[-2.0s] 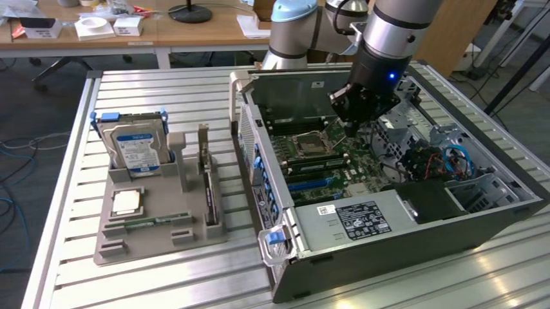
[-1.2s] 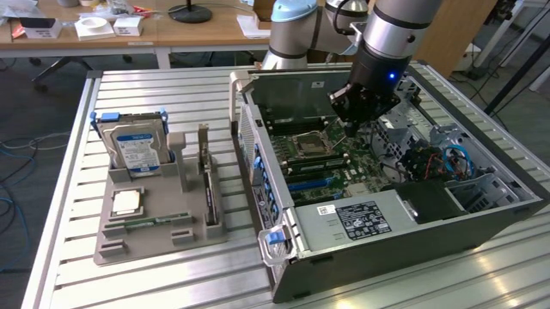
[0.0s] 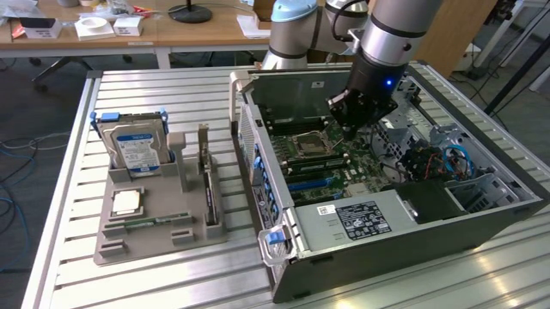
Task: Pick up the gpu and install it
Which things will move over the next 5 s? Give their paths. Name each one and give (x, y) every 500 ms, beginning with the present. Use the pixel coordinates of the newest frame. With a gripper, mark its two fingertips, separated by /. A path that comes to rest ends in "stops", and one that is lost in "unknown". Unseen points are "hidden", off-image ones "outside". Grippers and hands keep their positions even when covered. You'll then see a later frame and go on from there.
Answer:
gripper: (347, 137)/(346, 137) (345, 140)/(345, 140) (344, 143)/(344, 143) (344, 143)/(344, 143) (344, 143)/(344, 143) (344, 143)/(344, 143) (346, 138)/(346, 138) (349, 130)/(349, 130) (352, 123)/(352, 123) (352, 123)/(352, 123) (346, 124)/(345, 124)

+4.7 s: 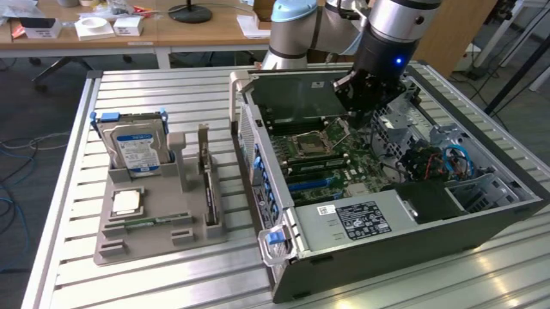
gripper: (351, 123)/(351, 123) (341, 124)/(341, 124) (330, 126)/(330, 126) (320, 127)/(320, 127) (320, 127)/(320, 127) (326, 126)/(326, 126) (338, 125)/(337, 125) (349, 124)/(349, 124) stops

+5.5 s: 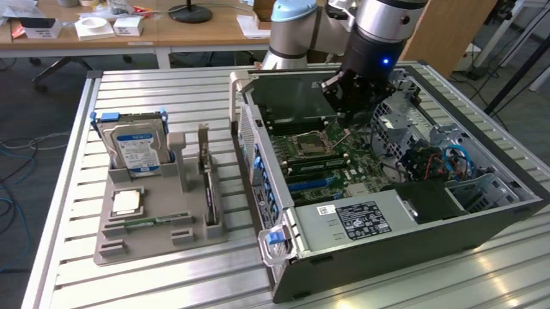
gripper: (341, 125)/(340, 125) (329, 126)/(329, 126) (324, 126)/(324, 126) (324, 126)/(324, 126) (325, 127)/(325, 127) (327, 132)/(327, 132) (331, 138)/(331, 138) (333, 142)/(333, 142) (334, 143)/(333, 143) (338, 142)/(338, 142) (349, 140)/(349, 140)

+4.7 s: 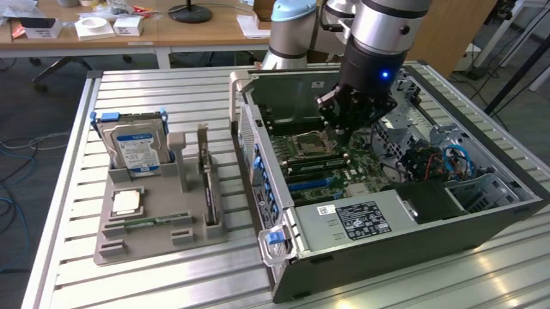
gripper: (342, 142)/(342, 142) (353, 139)/(353, 139) (359, 137)/(359, 137) (361, 134)/(361, 134) (359, 129)/(359, 129) (356, 124)/(356, 124) (356, 122)/(356, 122) (356, 122)/(356, 122) (354, 120)/(354, 120) (348, 117)/(348, 117) (336, 117)/(336, 117)

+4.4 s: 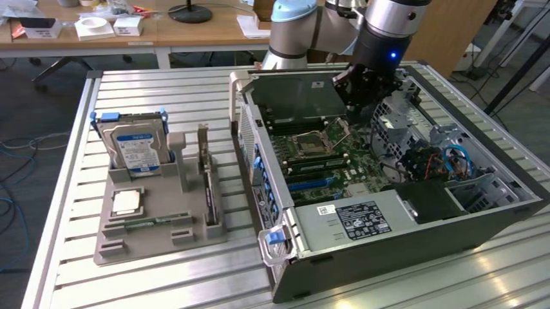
gripper: (350, 117)/(350, 117) (338, 117)/(338, 117) (327, 118)/(327, 118) (316, 120)/(316, 120) (315, 124)/(315, 124) (317, 129)/(317, 129) (323, 131)/(323, 131) (331, 132)/(331, 132) stops

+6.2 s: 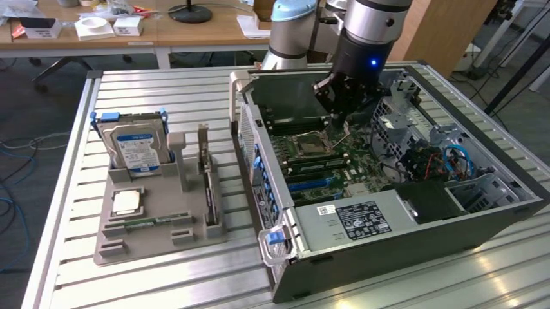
gripper: (336, 125)/(336, 125) (338, 119)/(338, 119) (340, 114)/(340, 114) (340, 114)/(340, 114) (346, 114)/(346, 114) (357, 112)/(357, 112) (368, 111)/(367, 111) (373, 111)/(373, 111) (373, 111)/(373, 111) (370, 111)/(370, 111) (359, 112)/(359, 112)

